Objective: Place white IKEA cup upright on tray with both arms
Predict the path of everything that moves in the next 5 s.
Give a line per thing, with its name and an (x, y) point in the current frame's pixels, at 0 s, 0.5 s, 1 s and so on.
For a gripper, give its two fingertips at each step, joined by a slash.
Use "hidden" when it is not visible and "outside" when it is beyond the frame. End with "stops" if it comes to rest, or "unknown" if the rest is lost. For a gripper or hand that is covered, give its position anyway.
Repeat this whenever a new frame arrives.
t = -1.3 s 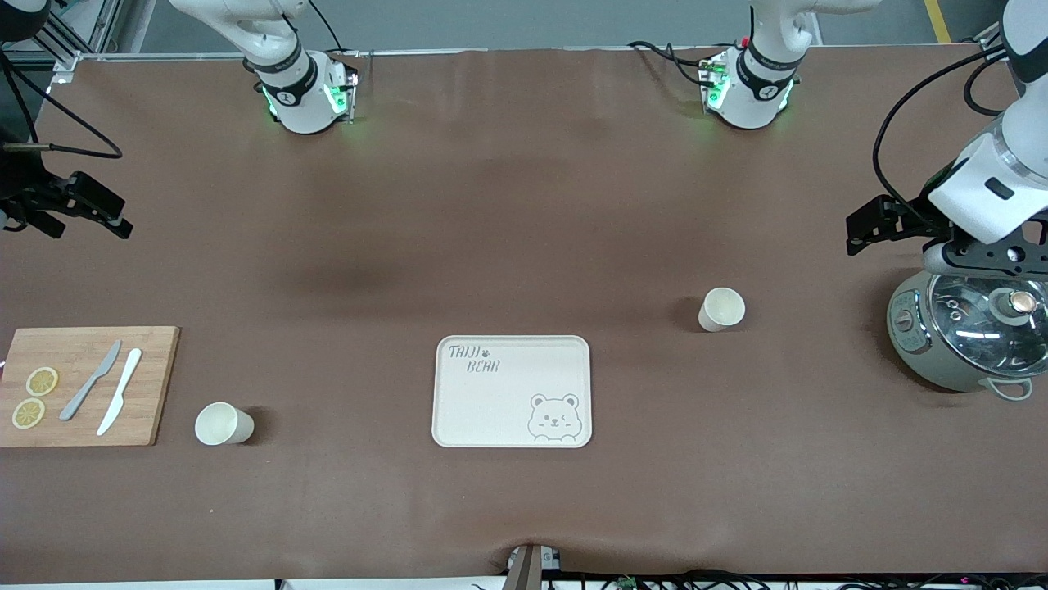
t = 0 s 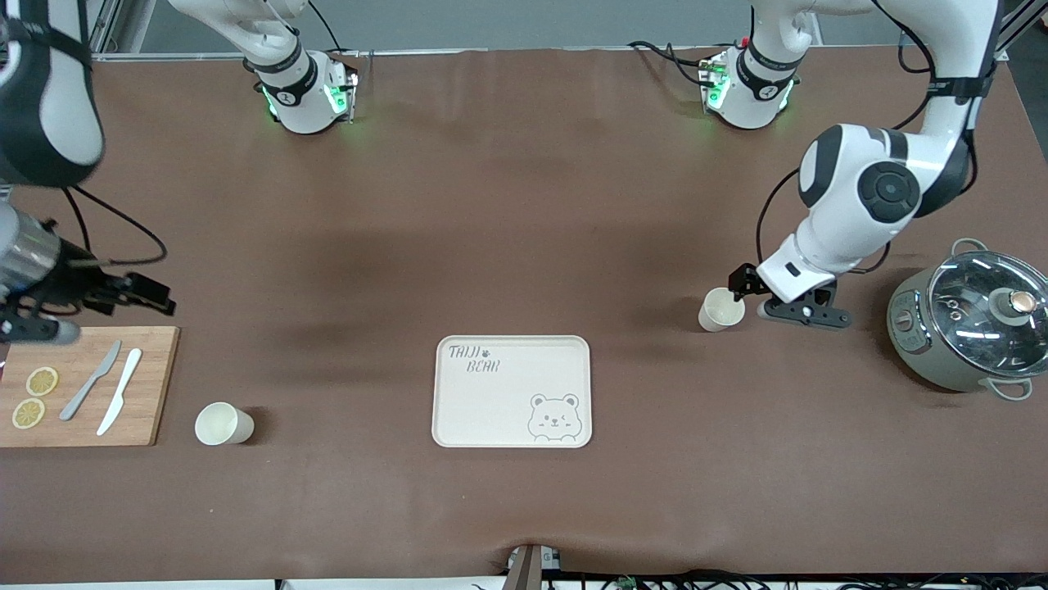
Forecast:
white cup: (223, 424) (223, 424) (223, 424) (223, 424) (225, 425) (229, 427) (250, 432) (308, 425) (374, 409) (430, 393) (450, 387)
white cup: (720, 310) (720, 310) (720, 310) (720, 310) (722, 313) (715, 322) (661, 333) (592, 351) (558, 364) (544, 372) (544, 372)
robot's left gripper: (737, 299)/(787, 307) (728, 294)/(774, 301) (727, 308)/(771, 315) (724, 312)/(768, 319) (731, 316)/(749, 319) (733, 329)/(734, 330) (682, 337)/(684, 337) (598, 351)/(600, 350) (567, 365)/(569, 365) (557, 374)/(559, 373) (547, 380)/(573, 374)
robot's right gripper: (115, 309)/(170, 309) (191, 376)/(242, 373) (206, 417)/(254, 412) (216, 425)/(263, 421) (230, 426)/(259, 423) (242, 428)/(244, 427) (262, 432)/(264, 432) (321, 425)/(323, 425) (390, 415)/(392, 415) (450, 397)/(451, 397) (468, 386)/(470, 386)

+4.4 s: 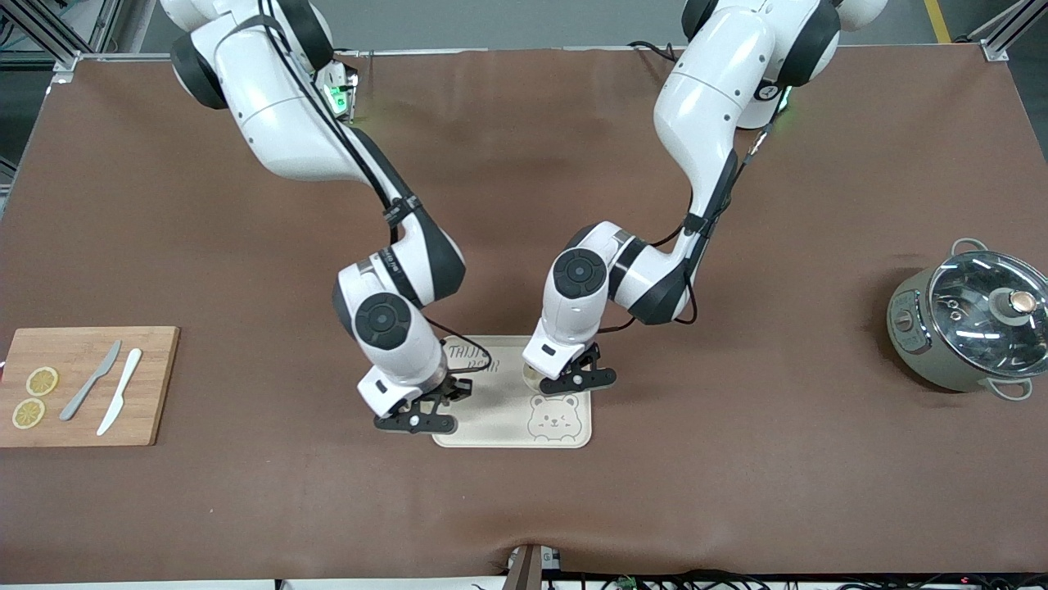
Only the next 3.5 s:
white cup: (427, 393) (447, 388) (455, 385) stops
robot's left gripper: (557, 373)/(559, 373) (549, 378)/(571, 374) (563, 372)/(611, 361) (722, 377)/(783, 378) (820, 382)/(879, 389) (888, 296)/(953, 304) (850, 236)/(918, 249) (844, 239)/(911, 250)
robot's right gripper: (444, 400)/(445, 400) (468, 386)/(469, 386) (464, 387)/(476, 388) (448, 388)/(483, 391) (406, 403)/(444, 410) (338, 417)/(383, 427) (244, 420)/(298, 422) (207, 392)/(260, 396)

